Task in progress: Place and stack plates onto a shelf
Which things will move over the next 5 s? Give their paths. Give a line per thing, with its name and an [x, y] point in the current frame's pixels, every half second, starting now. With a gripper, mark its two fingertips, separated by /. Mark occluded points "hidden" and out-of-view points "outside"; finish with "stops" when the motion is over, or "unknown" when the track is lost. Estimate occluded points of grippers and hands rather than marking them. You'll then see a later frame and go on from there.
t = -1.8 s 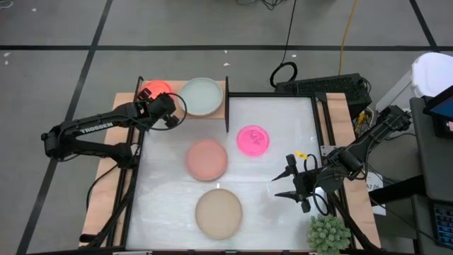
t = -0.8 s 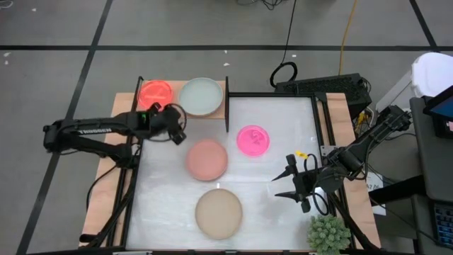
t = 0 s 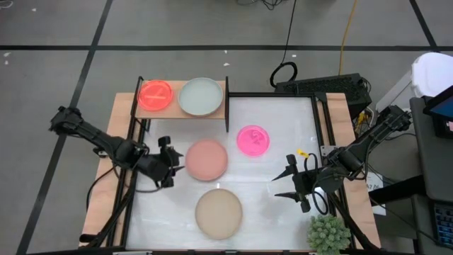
pale pink plate: [207, 160] [207, 160] [207, 160] [207, 160] [205, 158] [206, 158] [209, 154] [213, 134] [209, 106] [203, 92] [202, 91]
robot's left gripper: [184, 155]/[185, 165] [187, 168]/[184, 177] [193, 171]/[189, 179] [195, 171]/[192, 178] [194, 173]/[194, 173] [194, 176]/[194, 177] [197, 174]/[196, 175] [202, 158]/[202, 158] [199, 125]/[199, 126] [194, 112]/[194, 113] [194, 112]/[194, 112]

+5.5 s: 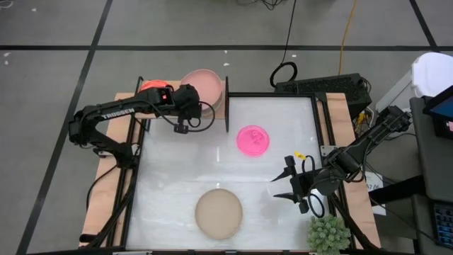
small hot pink plate: [253, 140] [253, 140] [253, 140] [253, 140] [253, 140] [253, 140] [253, 140] [253, 140] [254, 140] [254, 144] [251, 156]
robot's left gripper: [193, 110]/[193, 111] [195, 110]/[195, 113] [197, 105]/[198, 116] [196, 106]/[198, 118] [204, 131]/[207, 144] [223, 142]/[224, 155] [222, 144]/[223, 157] [222, 144]/[223, 157] [222, 144]/[223, 157] [222, 143]/[223, 156] [223, 147]/[223, 160]
robot's right gripper: [274, 195]/[270, 182] [274, 195]/[270, 182] [270, 185]/[268, 173] [264, 170]/[265, 159] [263, 163]/[263, 155] [261, 159]/[261, 153] [257, 158]/[257, 152] [255, 157]/[256, 151] [255, 154]/[255, 154] [254, 157]/[254, 157] [257, 169]/[257, 169]

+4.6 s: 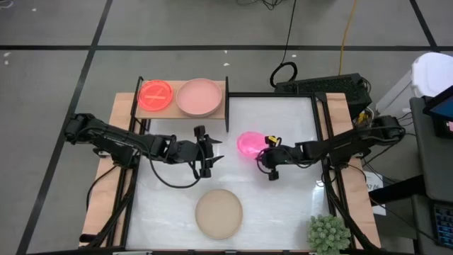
small hot pink plate: [253, 145] [250, 159] [250, 173] [248, 172] [247, 172] [246, 172] [245, 172] [245, 172] [247, 165] [245, 158] [231, 141]
robot's left gripper: [222, 142]/[223, 155] [224, 150]/[223, 163] [232, 169]/[227, 181] [233, 171]/[228, 182] [232, 174]/[230, 178] [231, 177]/[231, 177] [231, 178]/[231, 178] [230, 178]/[230, 179] [234, 176]/[234, 176] [231, 168]/[231, 169] [223, 160]/[223, 160]
robot's right gripper: [254, 158]/[254, 158] [257, 172]/[257, 172] [259, 184]/[259, 184] [258, 184]/[258, 184] [257, 184]/[257, 184] [258, 184]/[258, 184] [257, 184]/[254, 178] [265, 173]/[262, 163] [268, 166]/[266, 156] [269, 161]/[268, 151] [269, 162]/[269, 152]

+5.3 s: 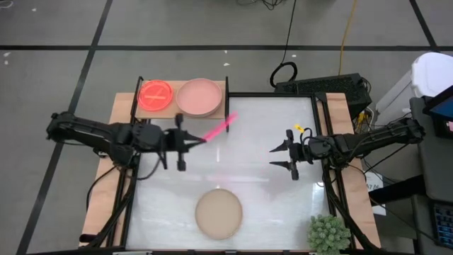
small hot pink plate: [219, 127] [191, 90] [168, 85] [164, 88] [160, 91] [157, 93] stops
robot's left gripper: [208, 142]/[208, 142] [187, 108]/[187, 108] [170, 98]/[170, 98] [168, 99]/[168, 99] [166, 103]/[166, 103] [162, 105]/[164, 108] [154, 97]/[164, 106] [155, 96]/[166, 105] [173, 113]/[182, 124] [187, 143]/[191, 157] [199, 174]/[199, 189]
robot's right gripper: [270, 162]/[269, 152] [270, 162]/[269, 153] [270, 162]/[269, 153] [270, 162]/[269, 153] [270, 162]/[269, 153] [270, 162]/[269, 153] [270, 163]/[269, 153] [270, 163]/[269, 153] [270, 163]/[270, 153] [264, 173]/[262, 163] [256, 192]/[253, 184]

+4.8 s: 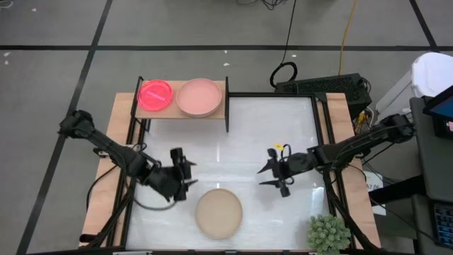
beige plate: [219, 213] [219, 213] [220, 213] [222, 207] [226, 196] [231, 177] [229, 147] [220, 117] [216, 89] [211, 69] [202, 76]
robot's left gripper: [196, 163]/[197, 178] [199, 181]/[199, 197] [200, 181]/[200, 196] [201, 179]/[201, 194] [201, 179]/[201, 194] [196, 174]/[198, 188] [199, 175]/[201, 190] [199, 175]/[201, 189] [199, 174]/[202, 188] stops
robot's right gripper: [259, 182]/[257, 173] [252, 207]/[248, 200] [244, 219]/[239, 213] [242, 217]/[241, 216] [240, 211]/[240, 211] [248, 197]/[248, 197] [243, 170]/[243, 170] [232, 139]/[232, 139] [226, 115]/[226, 115] [220, 93]/[220, 93] [211, 101]/[211, 101]

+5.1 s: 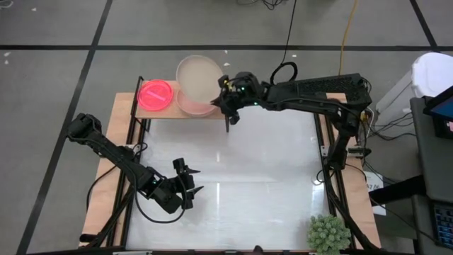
beige plate: [200, 79] [202, 84] [202, 89] [202, 93] [202, 94] [202, 94] [202, 94] [202, 94] [200, 95] stops
robot's left gripper: [200, 172]/[203, 186] [200, 172]/[203, 186] [200, 172]/[203, 186] [200, 172]/[203, 186] [200, 172]/[203, 186] [203, 172]/[206, 186] [204, 172]/[207, 187] [203, 172]/[207, 186] [203, 172]/[207, 186] [204, 172]/[206, 184] [198, 165]/[198, 168]
robot's right gripper: [211, 101]/[211, 101] [212, 104]/[212, 104] [212, 106]/[212, 104] [212, 109]/[211, 103] [213, 108]/[211, 100] [234, 114]/[233, 105] [231, 101]/[232, 100] [229, 93]/[229, 93] [224, 94]/[224, 94] [229, 106]/[229, 106] [252, 125]/[252, 125]

